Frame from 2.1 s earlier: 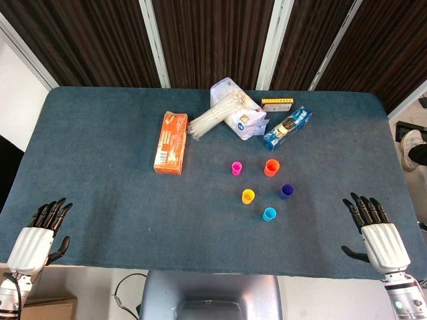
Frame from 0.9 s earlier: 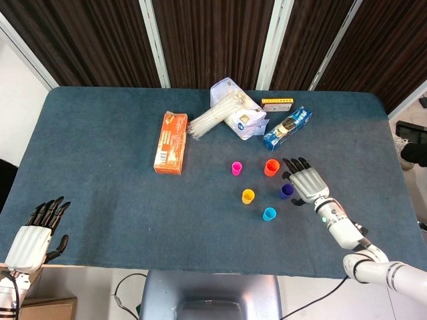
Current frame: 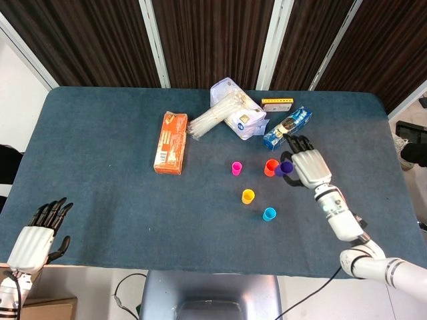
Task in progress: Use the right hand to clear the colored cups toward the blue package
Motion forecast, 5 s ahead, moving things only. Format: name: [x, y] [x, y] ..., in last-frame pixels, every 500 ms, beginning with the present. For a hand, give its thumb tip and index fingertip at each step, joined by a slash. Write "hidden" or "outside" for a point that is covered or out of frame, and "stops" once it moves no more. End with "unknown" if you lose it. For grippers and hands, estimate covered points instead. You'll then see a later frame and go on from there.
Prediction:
dark purple cup: [284, 169] [279, 158] [274, 163] hidden [272, 166] [272, 166] hidden [272, 166] stops
yellow cup: [248, 197] [248, 197] [248, 197] [248, 197] [248, 197] [253, 185] [269, 164] [278, 162] [273, 166] stops
right robot hand: [284, 175]/[282, 161] [280, 165]/[278, 149] [274, 175]/[270, 156] [264, 195]/[253, 166] [254, 204]/[245, 186] [255, 191]/[251, 176] [270, 170]/[269, 156] [279, 168]/[278, 152] [278, 185]/[272, 164] [282, 219]/[268, 193] [275, 222]/[266, 205]

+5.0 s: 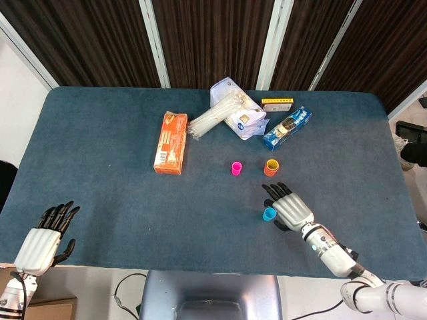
light blue cup: [269, 214] [270, 214] [271, 176] [272, 162] [272, 163] hidden hidden [272, 166] stops
pink cup: [236, 168] [236, 168] [236, 168] [236, 168] [236, 168] [236, 168] [236, 168] [236, 168] [237, 169] [239, 163] [271, 160]
right robot hand: [274, 221]/[266, 206] [272, 221]/[265, 207] [271, 182]/[268, 168] [271, 168]/[270, 154] [274, 170]/[271, 153] [261, 174]/[255, 150] [247, 175]/[241, 153] [236, 175]/[233, 160] [237, 175]/[234, 161] [237, 169]/[235, 156] [270, 166]/[268, 153]

